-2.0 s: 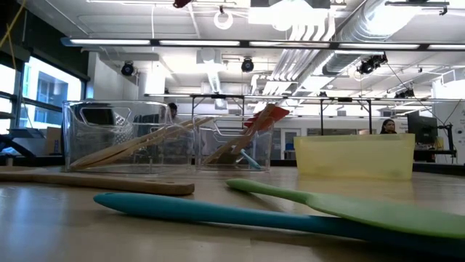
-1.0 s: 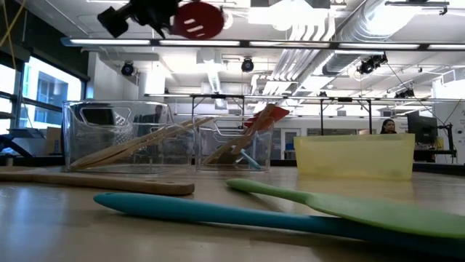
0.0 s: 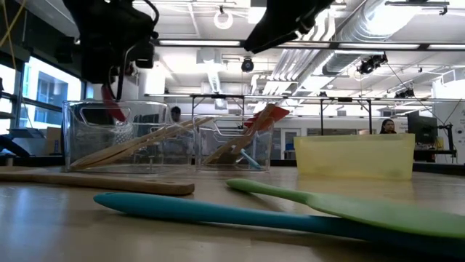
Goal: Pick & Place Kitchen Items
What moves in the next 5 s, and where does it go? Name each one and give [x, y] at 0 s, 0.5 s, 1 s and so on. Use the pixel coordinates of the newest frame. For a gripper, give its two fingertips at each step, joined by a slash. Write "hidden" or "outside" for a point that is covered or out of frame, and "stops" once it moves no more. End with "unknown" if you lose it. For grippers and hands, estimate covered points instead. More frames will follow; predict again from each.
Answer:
red slotted spoon: [113, 99] [111, 115] [141, 80] [152, 106] [156, 120] [155, 126] [153, 139] [159, 140] [161, 142] stops
clear plastic bin: [120, 137] [116, 136] [117, 136] [118, 136] [124, 136] [128, 135] [126, 135] [131, 135] stops
left gripper: [106, 84]/[115, 83] [104, 98]/[113, 98] [126, 71]/[137, 70] [140, 89]/[150, 87] [145, 100]/[155, 99] [144, 108]/[155, 107] [144, 120]/[155, 119] [149, 121]/[161, 120] [146, 120]/[167, 117] [144, 120]/[173, 114] [151, 71]/[177, 64]
right gripper: [246, 47]/[254, 52] [237, 68]/[238, 73] [240, 84]/[242, 87] stops

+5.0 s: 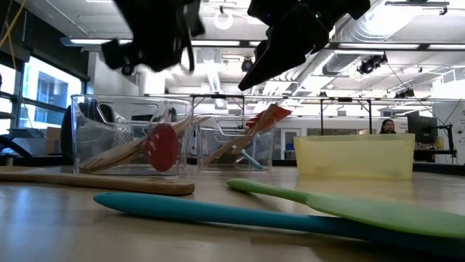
right gripper: [240, 87]/[242, 90] [245, 72]/[248, 76] outside outside outside [280, 0]/[272, 38] [274, 20]/[271, 56] [264, 54]/[269, 87] [254, 87]/[267, 117] [261, 135]/[266, 148] [268, 183]/[266, 178]

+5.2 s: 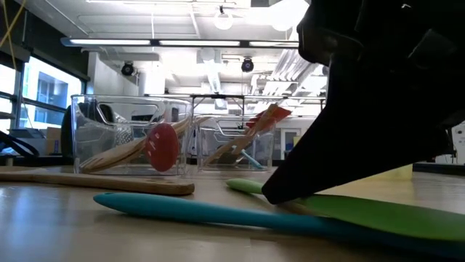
green silicone spatula: [357, 208] [356, 207] [355, 207] [355, 207] [353, 207] [350, 207] [345, 206] [341, 206] [339, 207] [337, 207] [335, 208]
flat wooden spatula: [91, 181] [91, 181] [91, 181] [91, 181] [91, 181] [91, 181] [91, 181] [90, 182] [87, 182] [84, 183] [81, 184]
left gripper: outside outside outside outside [173, 40]/[203, 53] outside [206, 15]/[215, 3] outside outside outside [200, 177]/[205, 130]
right gripper: [270, 202]/[265, 191] [270, 199]/[265, 190] [271, 197]/[266, 189] [271, 197]/[266, 189] [269, 197]/[264, 190] [264, 197]/[265, 195] [255, 196]/[264, 201] [249, 196]/[261, 204] [248, 197]/[260, 206] stops

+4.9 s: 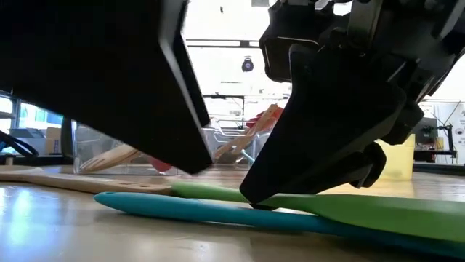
green silicone spatula: [336, 208] [334, 209] [347, 205] [347, 199] [348, 174] [354, 100] [341, 49] [306, 49] [268, 75] [230, 100] [235, 128]
teal silicone spatula: [283, 221] [283, 221] [283, 220] [271, 223] [262, 226] stops
left gripper: [199, 171]/[206, 124] [205, 199]/[205, 155] [224, 203]/[219, 162] [215, 201]/[213, 150] [209, 169]/[211, 118] outside outside outside outside outside outside
right gripper: [248, 199]/[260, 208] [250, 202]/[259, 209] [247, 200]/[256, 209] [245, 194]/[253, 206] [252, 167]/[259, 180] [307, 107]/[300, 103] [321, 54]/[311, 47] [288, 42]/[281, 44] [257, 70]/[249, 70] [225, 98]/[217, 97] [225, 101]/[219, 96]

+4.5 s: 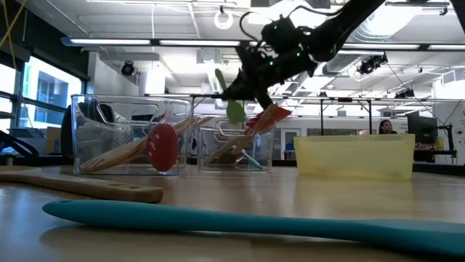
green silicone spatula: [230, 100] [235, 128] [240, 155] [242, 166] stops
clear plastic bin: [235, 143] [240, 143] [245, 143] stops
right gripper: [225, 98]/[217, 97] [225, 101]/[219, 96] [225, 104]/[220, 96] [263, 80]/[255, 68] [302, 55]/[289, 40] outside outside outside outside outside outside

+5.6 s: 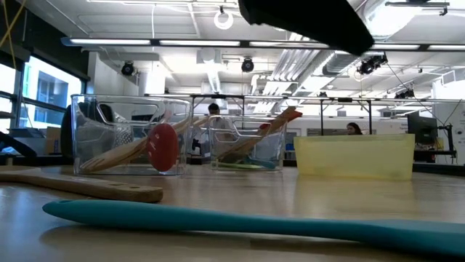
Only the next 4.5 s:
teal silicone spatula: [262, 226] [262, 226] [262, 226] [262, 226] [262, 226] [262, 217] [255, 215] [246, 219] [241, 222] [240, 223]
left gripper: [392, 0]/[365, 51] [429, 130]/[377, 129] [464, 261]/[389, 207] [464, 237]/[410, 217] [464, 244]/[414, 218] [464, 237]/[426, 219] [464, 232]/[432, 218] [464, 230]/[437, 220] [464, 219]/[436, 208] [464, 216]/[436, 205]

